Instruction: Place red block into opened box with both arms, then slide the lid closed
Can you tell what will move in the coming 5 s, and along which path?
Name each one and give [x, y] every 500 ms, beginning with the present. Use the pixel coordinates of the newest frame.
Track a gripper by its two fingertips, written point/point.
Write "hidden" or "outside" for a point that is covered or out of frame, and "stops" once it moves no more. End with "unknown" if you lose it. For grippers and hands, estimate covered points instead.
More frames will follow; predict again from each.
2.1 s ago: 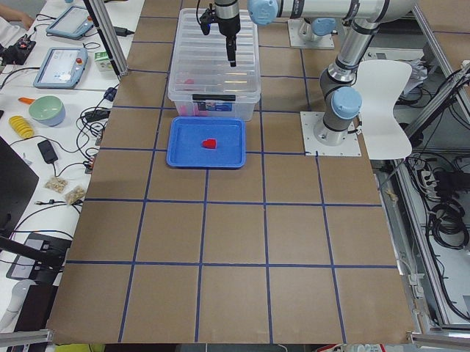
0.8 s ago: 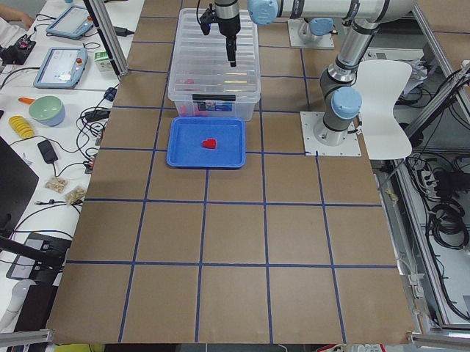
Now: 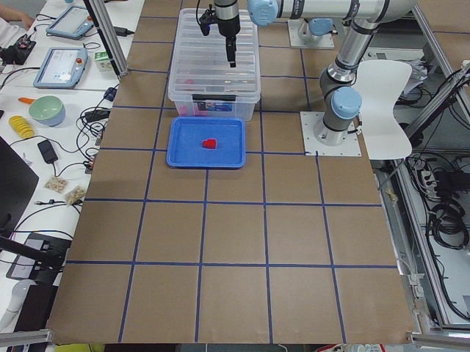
clear ribbed plastic lid: [217, 51] [217, 50] [217, 50] [217, 44] [218, 34] [218, 28] [219, 24] [219, 21] stops
black two-finger gripper: [234, 67]/[233, 65] [234, 67]/[233, 65] [234, 67]/[233, 65] [233, 67]/[233, 64] [233, 66]/[233, 63] [232, 66]/[232, 63] [231, 68]/[230, 65] [226, 77]/[225, 74] [221, 91]/[220, 88] [215, 110]/[216, 106] [209, 128]/[210, 123]

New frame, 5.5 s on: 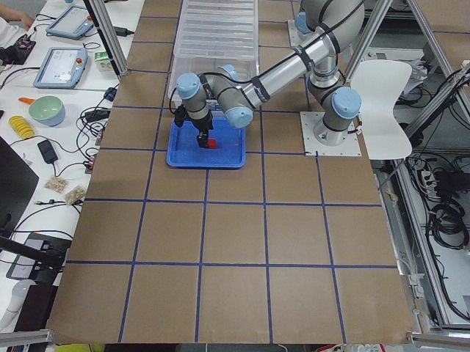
red block: [209, 144] [210, 144] [210, 143] [204, 127] [199, 110] [203, 93] [213, 75] [216, 82] [216, 88] [216, 92] hidden
black two-finger gripper: [203, 147]/[204, 141] [204, 150]/[206, 142] [205, 151]/[208, 143] [200, 133]/[202, 126] [195, 115]/[197, 110] [200, 98]/[202, 93] [211, 81]/[213, 75] [215, 87]/[216, 81] [214, 92]/[216, 87] [214, 97]/[215, 91] [212, 100]/[214, 95]

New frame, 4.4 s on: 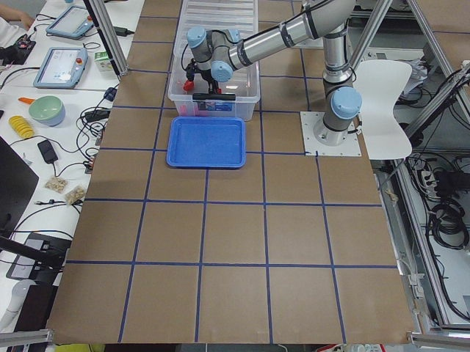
clear ribbed plastic lid: [219, 18] [219, 18] [219, 18] [219, 18] [219, 18] [218, 25] [218, 32] [217, 40] [217, 48] stops
black two-finger gripper: [214, 96]/[215, 91] [213, 99]/[214, 94] [211, 101]/[213, 95] [208, 97]/[210, 90] [203, 82]/[205, 76] [208, 78]/[210, 72] [213, 74]/[215, 68] [218, 72]/[219, 66] stops

